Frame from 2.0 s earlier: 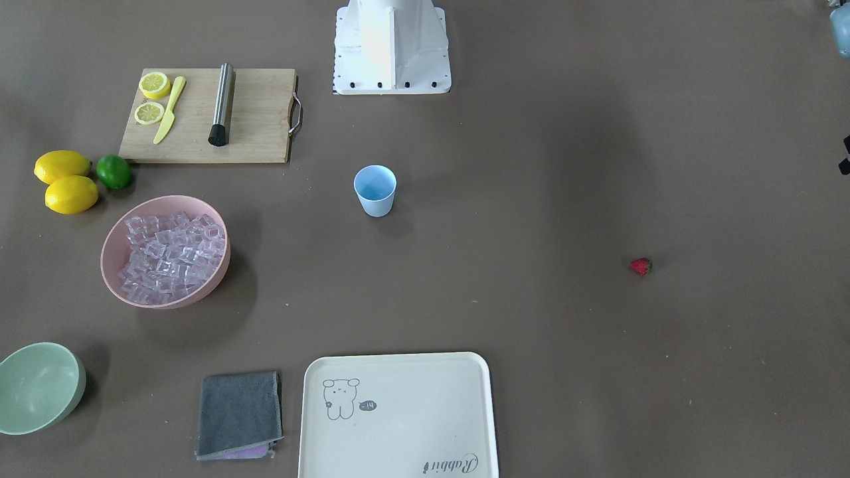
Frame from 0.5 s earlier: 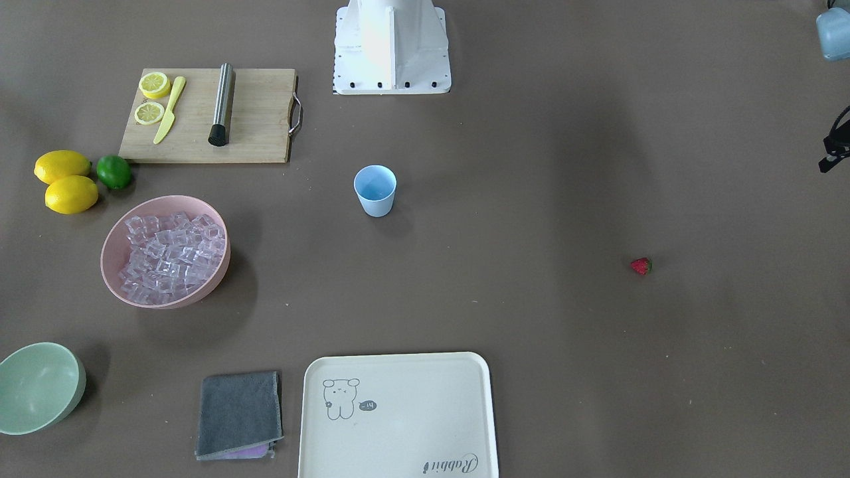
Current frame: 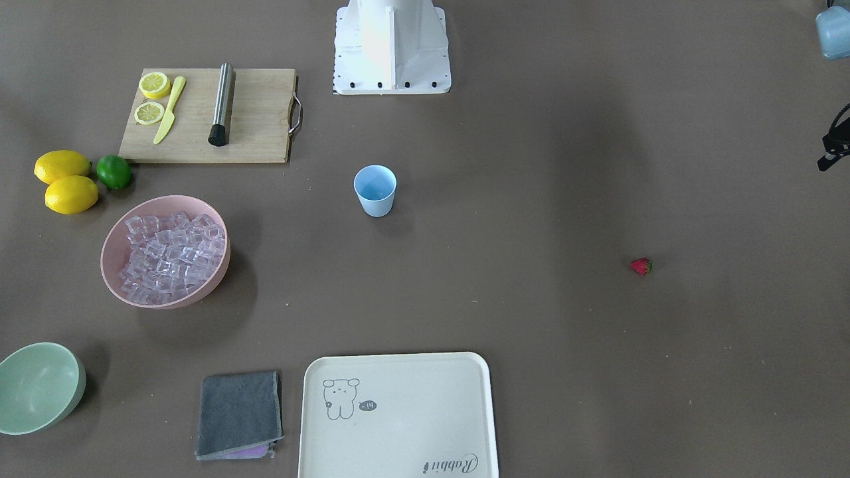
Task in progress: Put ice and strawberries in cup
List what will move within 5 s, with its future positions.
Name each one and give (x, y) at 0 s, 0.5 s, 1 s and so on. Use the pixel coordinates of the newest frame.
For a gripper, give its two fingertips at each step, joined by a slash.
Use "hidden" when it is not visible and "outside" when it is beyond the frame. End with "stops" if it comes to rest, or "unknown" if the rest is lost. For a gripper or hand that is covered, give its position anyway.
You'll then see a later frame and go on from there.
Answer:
clear ice cube: (166, 238) (166, 238) (166, 238) (166, 238) (166, 238) (166, 238) (166, 238) (165, 238) (163, 232) (161, 220) (213, 201)
robot's right gripper: outside outside (151, 227)/(98, 247) (188, 227)/(142, 244) (183, 233)/(142, 247) (178, 233)/(141, 246) (178, 233)/(145, 245) (180, 232)/(150, 243) (171, 235)/(155, 240) (164, 221)/(149, 226) (253, 193)/(238, 196)

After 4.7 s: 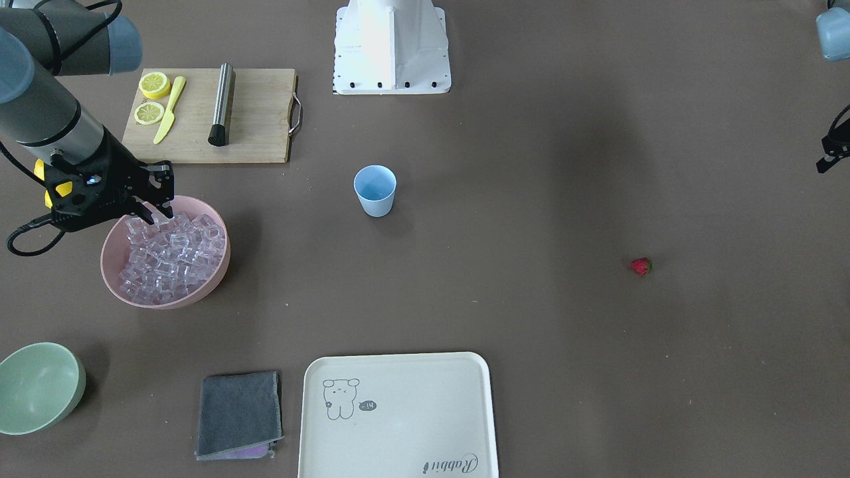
clear ice cube: (159, 215) (256, 190) (312, 178) (361, 168) (369, 175) hidden hidden hidden hidden hidden hidden
robot's right gripper: (186, 208)/(170, 213) (307, 187)/(292, 191) (358, 178)/(344, 181) (371, 170)/(358, 173) (387, 182)/(363, 186) (395, 175)/(347, 185) (341, 181)/(289, 191) (258, 201)/(210, 219) (191, 211)/(153, 234) (156, 208)/(121, 230) (154, 214)/(120, 235)

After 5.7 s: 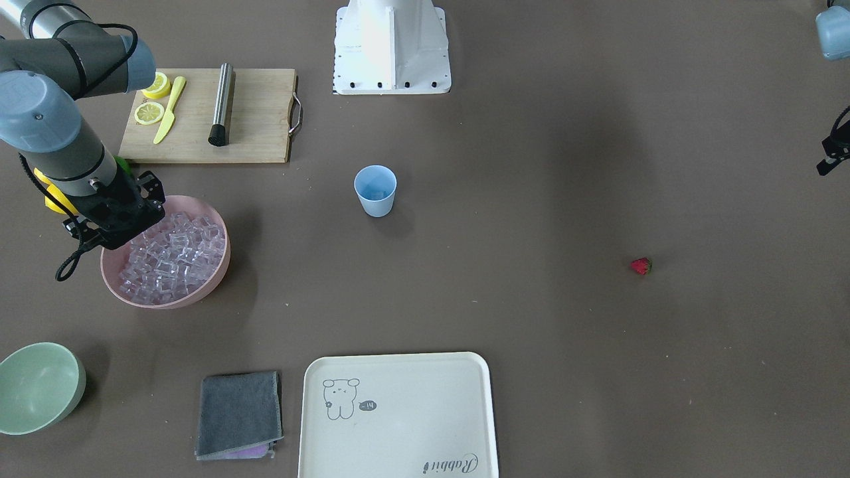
clear ice cube: hidden hidden hidden hidden hidden (316, 187) (355, 175) (362, 182) (370, 189) stops
robot's right gripper: (153, 221)/(122, 241) (149, 223)/(122, 240) (143, 228)/(128, 237) (148, 229)/(136, 237) (221, 219)/(208, 227) (333, 186)/(320, 191) (367, 173)/(355, 177) (380, 179)/(366, 182) (387, 176)/(352, 186) (305, 191)/(271, 199) (226, 201)/(189, 208)

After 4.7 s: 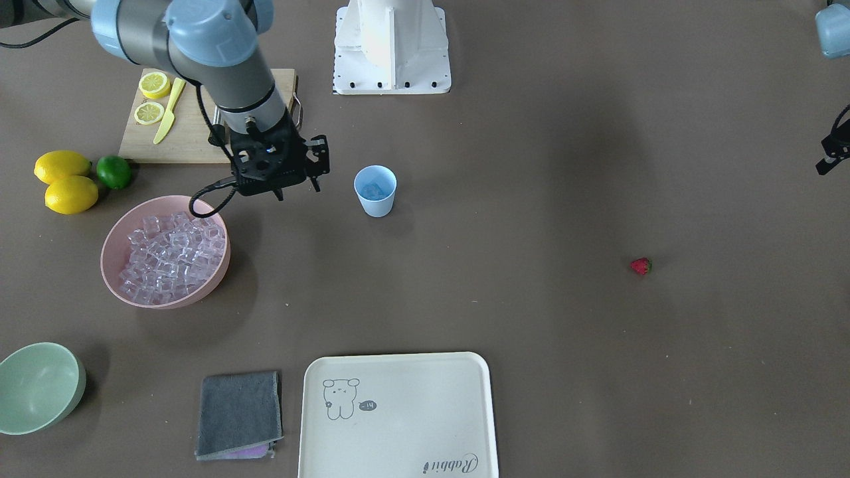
robot's right gripper: (265, 194)/(229, 203) (202, 207)/(164, 214) (176, 220)/(139, 226) (163, 221)/(126, 227) (172, 219)/(137, 226) (165, 220)/(137, 227) (148, 227)/(144, 228) (152, 229)/(144, 231) (163, 228)/(134, 235) (178, 235)/(148, 242) (194, 242)/(165, 249)

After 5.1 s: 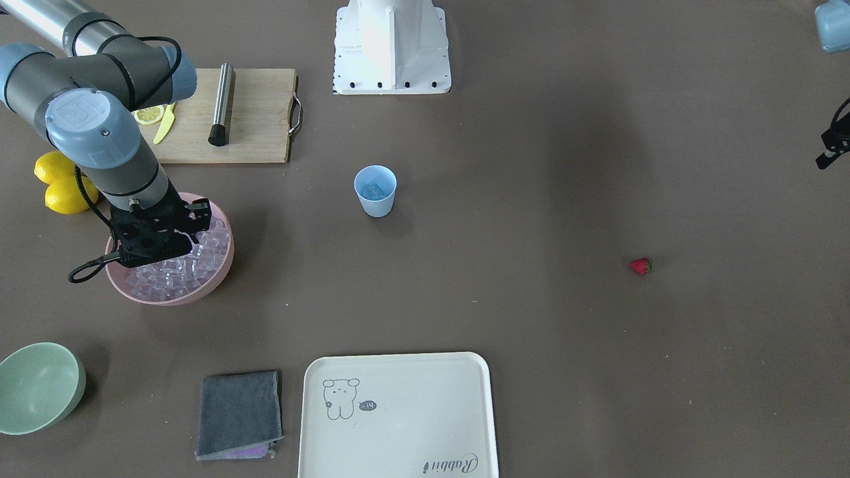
clear ice cube: (198, 238) (199, 236) (200, 234) (194, 230) (207, 219) (283, 188) (319, 185) (349, 186) (375, 187) hidden hidden
robot's left gripper: outside/(823, 164) outside/(823, 163) outside/(823, 163) outside/(823, 160) outside/(824, 158) outside/(823, 158) outside/(822, 160) outside/(821, 161) outside/(803, 170) (721, 208)/(677, 207) (664, 255)/(624, 253)
robot's right gripper: (195, 241)/(166, 247) (193, 238)/(165, 245) (195, 237)/(169, 243) (188, 237)/(173, 241) (187, 224)/(171, 227) (282, 191)/(267, 193) (372, 191)/(359, 192) (382, 183)/(369, 183) (387, 184)/(353, 186) (337, 183)/(286, 185) (243, 191)/(188, 198)

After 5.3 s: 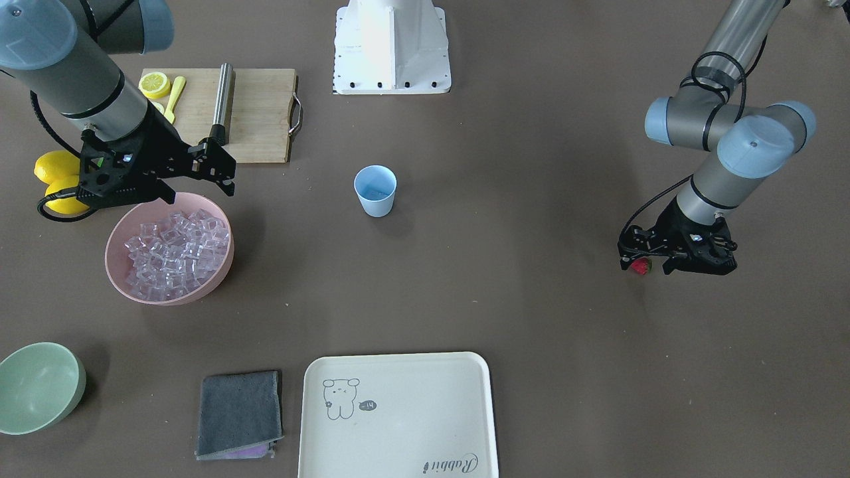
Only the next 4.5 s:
red strawberry: (640, 267) (640, 266) (639, 265) (595, 235) (518, 185) hidden hidden (376, 171) (378, 179) (382, 189)
robot's left gripper: (665, 267)/(626, 262) (667, 270)/(632, 266) (652, 268)/(639, 267) (638, 255)/(625, 254) (560, 193)/(547, 195) (445, 146)/(432, 148) (401, 158)/(387, 160) (388, 170)/(374, 171) (408, 169)/(369, 172) (514, 173)/(461, 172)
robot's right gripper: (231, 193)/(177, 200) (230, 194)/(176, 201) (229, 194)/(174, 201) (224, 195)/(168, 202) (164, 203)/(106, 212) (38, 194)/outside outside outside outside outside

